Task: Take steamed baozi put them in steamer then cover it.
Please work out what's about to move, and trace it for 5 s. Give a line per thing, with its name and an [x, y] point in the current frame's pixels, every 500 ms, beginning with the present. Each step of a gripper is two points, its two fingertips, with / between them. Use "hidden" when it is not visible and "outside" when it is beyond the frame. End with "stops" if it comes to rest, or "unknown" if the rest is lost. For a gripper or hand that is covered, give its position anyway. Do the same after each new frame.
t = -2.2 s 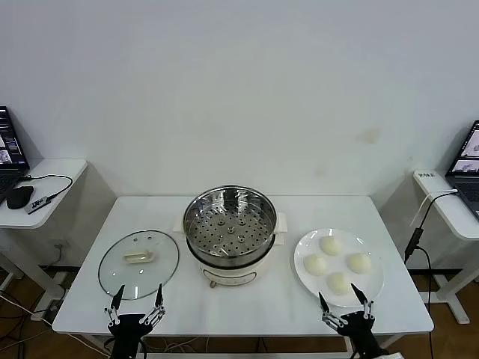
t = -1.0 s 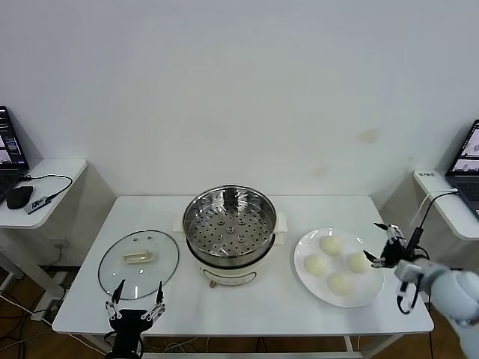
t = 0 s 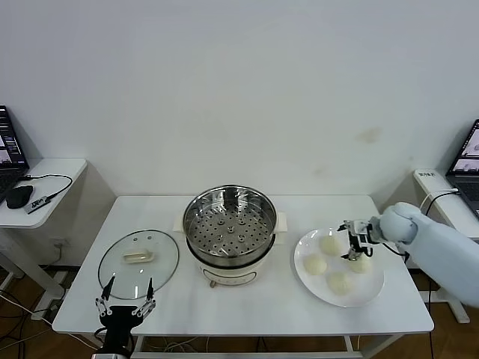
white baozi: [331, 245] [331, 245] [330, 243] [335, 236] [328, 205] [288, 182] [244, 194] [231, 206] [227, 209] stops
robot's left gripper: [116, 275]/[152, 276] [112, 274]/[149, 275] [111, 274]/[148, 275] [115, 272]/[151, 274] [118, 267]/[154, 270] [111, 265]/[148, 268] [104, 267]/[141, 268] [102, 267]/[140, 268] [103, 267]/[140, 268] [104, 265]/[142, 267] [109, 259]/[146, 263]
robot's right gripper: [338, 233]/[340, 257] [334, 233]/[337, 256] [332, 237]/[334, 253] [339, 229]/[341, 246] [333, 192]/[335, 210] [279, 169]/[285, 188] [236, 189]/[248, 204] [224, 201]/[240, 213] [218, 202]/[240, 214] [224, 187]/[246, 204] [279, 179]/[293, 205]

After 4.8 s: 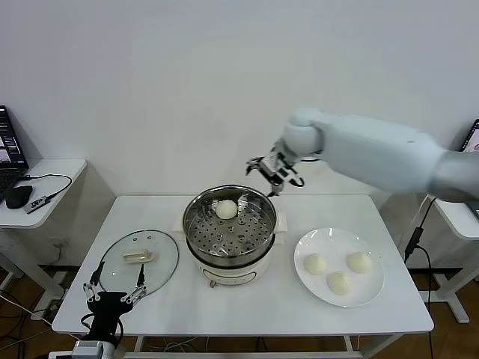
white baozi: [315, 264] [315, 264] [315, 264] [315, 264] [315, 263] [314, 255] [318, 226] [290, 194] [231, 202] [207, 218] [205, 222]
robot's left gripper: [106, 260]/[144, 263] [111, 261]/[148, 265] [109, 264]/[145, 268] [106, 266]/[143, 269] [106, 266]/[142, 270] [106, 266]/[142, 269] [107, 261]/[144, 265] [103, 257]/[140, 261] [95, 257]/[133, 260] stops
robot's right gripper: [255, 176]/[272, 199] [316, 204]/[326, 232] [329, 238]/[336, 266] [322, 249]/[328, 275] [313, 254]/[318, 276] [316, 254]/[319, 269] [323, 224]/[327, 240] [285, 188]/[288, 206] [230, 196]/[232, 214] [209, 212]/[209, 229] [206, 217]/[206, 234]

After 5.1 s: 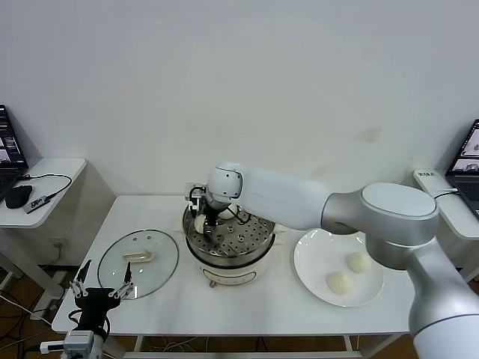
white baozi: [339, 283] [339, 283] [339, 283] [339, 283] [339, 283] [339, 283] [341, 282] [340, 280] [343, 254] [314, 197] [254, 202]
robot's left gripper: [92, 258]/[131, 260] [93, 257]/[131, 260] [100, 257]/[138, 260] [106, 261]/[143, 265] [107, 266]/[143, 269] [106, 269]/[142, 272] [105, 269]/[141, 272] [105, 268]/[142, 271] [108, 262]/[145, 266] [105, 260]/[142, 264] [98, 261]/[136, 264]
robot's right gripper: [205, 217]/[205, 234] [213, 210]/[213, 236] [260, 198]/[267, 225] [322, 219]/[332, 247] [342, 250]/[352, 278] [343, 268]/[352, 295] [339, 273]/[345, 295] [340, 274]/[344, 291] [343, 245]/[347, 262] [313, 188]/[317, 206] [253, 195]/[260, 212]

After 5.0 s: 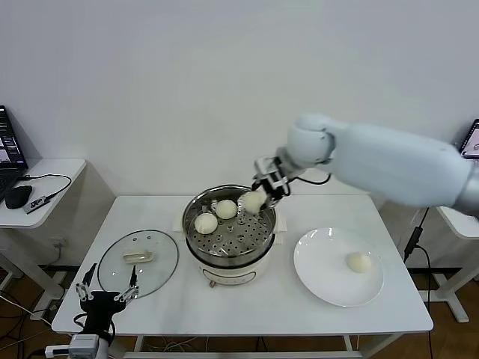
white baozi: [254, 202] [230, 230] [226, 238] [223, 243] stops
white baozi: [359, 263] [359, 263] [359, 263] [359, 263] [359, 263] [359, 263] [359, 263] [359, 263] [359, 263] [359, 257] [351, 227]
robot's left gripper: [98, 261]/[136, 264] [96, 263]/[133, 265] [95, 264]/[133, 266] [95, 264]/[133, 265] [99, 260]/[137, 262] [108, 259]/[145, 263] stops
robot's right gripper: [253, 195]/[260, 212] [225, 223]/[239, 236] [215, 238]/[235, 248] [212, 232]/[239, 243] [244, 198]/[267, 217] [322, 204]/[336, 231] [361, 242]/[370, 269] [368, 249]/[374, 275] [361, 253]/[365, 275] [360, 253]/[362, 268] [355, 223]/[357, 239]

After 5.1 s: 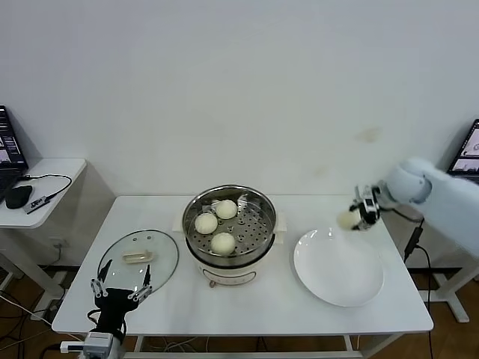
white baozi: [349, 220] [299, 188] [255, 205] [247, 220] stops
robot's left gripper: [113, 258]/[150, 263] [112, 256]/[149, 262] [106, 259]/[143, 264] [105, 259]/[142, 264] [105, 260]/[141, 264] [104, 259]/[141, 264] [107, 262]/[143, 267] [114, 263]/[149, 268] [117, 255]/[145, 268] [133, 244]/[143, 263] [136, 233]/[141, 252]
robot's right gripper: [350, 213]/[352, 230] [301, 181]/[303, 200] [260, 198]/[260, 216] [252, 213]/[252, 231] [252, 211]/[251, 234] [254, 198]/[251, 225] [265, 187]/[252, 213] [303, 176]/[275, 194] [371, 231]/[339, 236] [401, 267]/[367, 267] [406, 278]/[372, 276]

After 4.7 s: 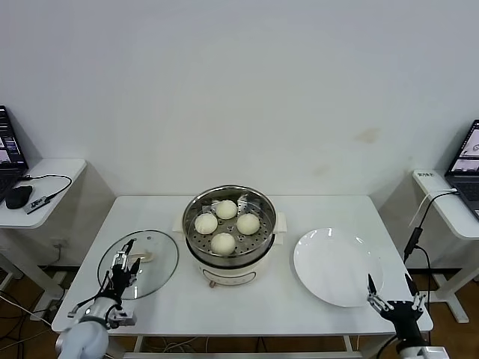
glass lid with cream handle: [138, 264] [138, 264] [138, 263] [132, 257] [120, 242] [144, 222] [196, 214] [217, 216] [229, 219] stops
robot's left gripper: [135, 239]/[142, 257] [135, 230]/[139, 248] [135, 230]/[138, 243] [133, 232]/[134, 234] [113, 216]/[114, 217] [135, 192]/[136, 194] [195, 184]/[196, 186] [224, 186]/[225, 188] [228, 190]/[229, 192] [228, 191]/[228, 193] [222, 184]/[225, 198]
robot's right gripper: [404, 273]/[370, 272] [407, 280]/[373, 279] [403, 282]/[369, 281] [399, 282]/[365, 282] [391, 278]/[358, 279] [384, 277]/[351, 280] [373, 278]/[341, 281] [369, 279]/[337, 283] [367, 280]/[336, 283] [365, 280]/[334, 284] [363, 281]/[332, 285]

